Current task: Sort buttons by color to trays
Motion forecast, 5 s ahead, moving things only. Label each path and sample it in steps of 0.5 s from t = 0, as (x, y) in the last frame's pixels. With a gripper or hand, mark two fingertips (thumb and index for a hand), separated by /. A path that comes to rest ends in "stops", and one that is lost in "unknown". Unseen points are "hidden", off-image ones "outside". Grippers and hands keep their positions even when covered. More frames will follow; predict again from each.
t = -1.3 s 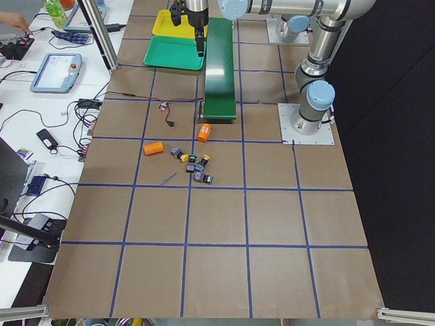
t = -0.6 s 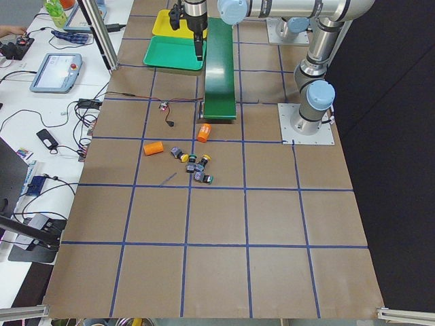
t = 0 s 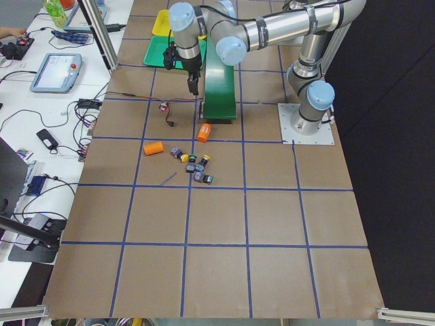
human hand: (18, 35)/(25, 33) (22, 31)/(30, 29) (26, 26)/(35, 24) (30, 22)/(40, 20) (25, 28)/(35, 25) (19, 35)/(28, 31) (17, 37)/(25, 33) stops
robot's left gripper: (197, 107)/(199, 90) (200, 132)/(204, 115) (199, 136)/(204, 119) (201, 137)/(205, 120) (202, 138)/(206, 121) (203, 139)/(206, 122) (203, 140)/(206, 123) (202, 141)/(206, 125) (201, 145)/(204, 129) stops

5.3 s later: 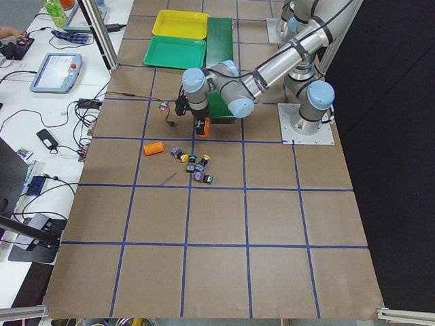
orange cylinder with white print: (205, 127) (209, 117) (213, 107) (216, 98) (216, 96) (217, 93) (218, 90) (219, 88) (218, 86) (218, 84) (218, 82)
plain orange cylinder: (153, 148) (153, 148) (153, 148) (153, 148) (153, 148) (153, 148) (153, 148) (154, 148) (154, 149) (161, 143) (182, 123)
robot's left gripper: (203, 134)/(206, 119) (210, 109)/(211, 95) (217, 103)/(218, 89) (212, 104)/(212, 89) (187, 118)/(188, 102) (157, 139)/(161, 122) (146, 152)/(152, 135) (151, 158)/(152, 141) (155, 159)/(155, 143) (158, 150)/(157, 141) (176, 126)/(173, 118)
robot's right gripper: outside outside outside outside outside outside outside outside (235, 10)/(230, 3) (234, 14)/(222, 8) (234, 14)/(219, 11)

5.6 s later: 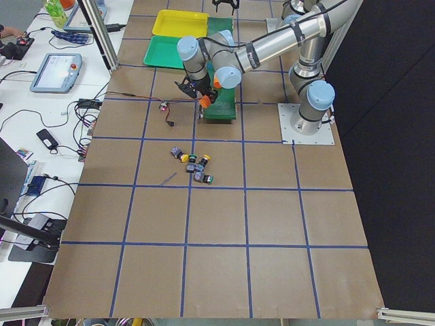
orange cylinder with white print: (218, 79) (218, 77) (218, 75) hidden hidden hidden (218, 66) (218, 64) (218, 61) (218, 59) (218, 56)
plain orange cylinder: (207, 101) (212, 99) (217, 97) (216, 95) (216, 92) (217, 89) (217, 87) (217, 84) (218, 81) (218, 78) (218, 76)
yellow push button: (179, 155) (179, 155) (179, 155) (179, 155) (179, 155) (179, 155) (179, 155) (179, 155) (180, 153) (183, 141) (186, 129)
robot's left gripper: (213, 103)/(206, 98) (224, 97)/(217, 94) (222, 102)/(209, 97) (209, 116)/(197, 106) (189, 131)/(183, 117) (182, 150)/(185, 134) (179, 155)/(187, 140) (174, 157)/(184, 143) (174, 158)/(184, 145) (177, 156)/(182, 149) (179, 139)/(182, 132)
robot's right gripper: (232, 15)/(218, 13) (233, 16)/(218, 13) (233, 18)/(219, 15) (230, 20)/(217, 17) (230, 22)/(216, 21) (231, 22)/(217, 21) (232, 20)/(218, 19) (232, 23)/(218, 22) stops

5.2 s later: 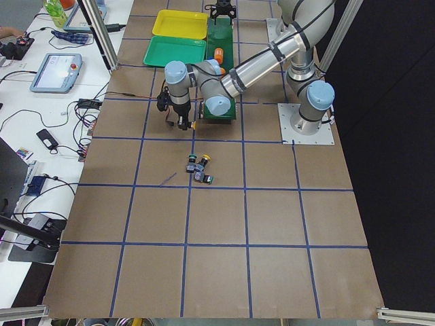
orange cylinder with white print: (218, 56) hidden hidden hidden hidden (218, 46) (218, 44) (218, 42) (218, 40) (218, 38) (218, 36)
plain orange cylinder: (218, 75) (218, 73) (218, 71) (218, 69) (218, 67) (218, 65) (218, 63) (218, 61) (218, 59) (218, 57) (218, 55)
yellow push button: (187, 125) (203, 104) (210, 99) (216, 96) (218, 93) (218, 90) (218, 87) (218, 85) (218, 83) (218, 81) (218, 79)
robot's left gripper: (185, 131)/(186, 124) (201, 109)/(201, 102) (216, 102)/(215, 95) (213, 101)/(212, 89) (192, 123)/(192, 108) (189, 158)/(190, 140) (190, 166)/(193, 149) (192, 168)/(194, 151) stops

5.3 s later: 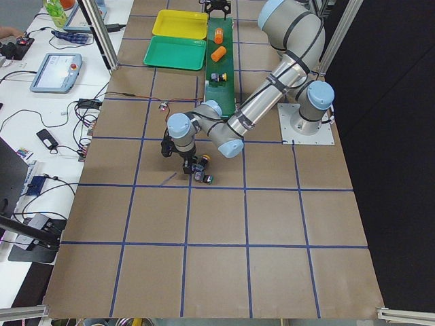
orange cylinder with white print: (218, 35) (218, 34) (218, 32) (218, 30) (219, 29) (219, 27) (219, 25) (218, 23) (218, 22) stops
plain orange cylinder: (218, 54) (218, 52) (218, 50) (218, 49) hidden hidden hidden (219, 40) (219, 39) (218, 37) (218, 35)
yellow push button: (218, 77) (218, 75) (218, 73) (218, 71) (218, 69) (218, 67) (218, 65) hidden hidden hidden (218, 55)
green push button: (192, 164) (191, 160) (190, 156) (194, 140) (205, 112) (213, 92) (215, 94) (213, 93) (213, 90) (213, 88) (213, 85)
robot's left gripper: (191, 171)/(193, 153) (191, 171)/(194, 154) (191, 169)/(193, 155) (190, 139)/(192, 126) (205, 106)/(205, 94) (215, 97)/(215, 86) (208, 104)/(207, 90) (200, 137)/(200, 120) (199, 174)/(204, 155) (198, 183)/(206, 165) (199, 184)/(207, 167)

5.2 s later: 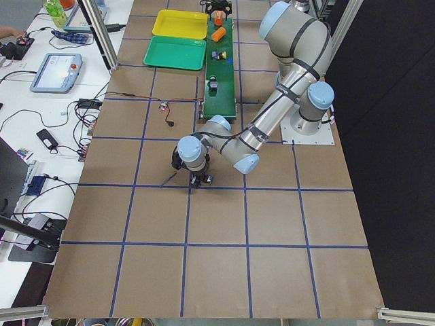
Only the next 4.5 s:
orange cylinder with white print: (218, 18) (218, 17) (219, 16) (219, 15) (220, 15) (222, 15) (222, 15) (223, 15) (224, 14) (225, 12)
plain orange cylinder: (218, 34) (218, 32) (218, 30) (218, 28) (219, 27) (220, 25) (220, 23) stops
yellow push button: (218, 55) (218, 53) (218, 51) (218, 50) hidden hidden hidden hidden hidden (218, 38)
green push button: (213, 84) (213, 82) hidden hidden hidden hidden hidden (213, 67) stops
green push button: (203, 178) (203, 177) (204, 155) (207, 130) (210, 112) (214, 97) (216, 88) (216, 89) hidden hidden
robot's left gripper: (199, 183)/(206, 167) (200, 180)/(204, 171) (200, 171)/(203, 163) (202, 138)/(204, 130) (208, 112)/(209, 104) (213, 93)/(212, 87) (217, 94)/(215, 87) (209, 96)/(208, 82) (200, 127)/(200, 111) (201, 158)/(207, 141)
robot's right gripper: (226, 21)/(212, 20) (226, 21)/(212, 21) (226, 22)/(212, 21) (226, 22)/(212, 21) (226, 22)/(212, 22) (226, 22)/(212, 22) (226, 22)/(212, 21) (225, 22)/(211, 19) (220, 20)/(209, 14) (216, 21)/(212, 12)

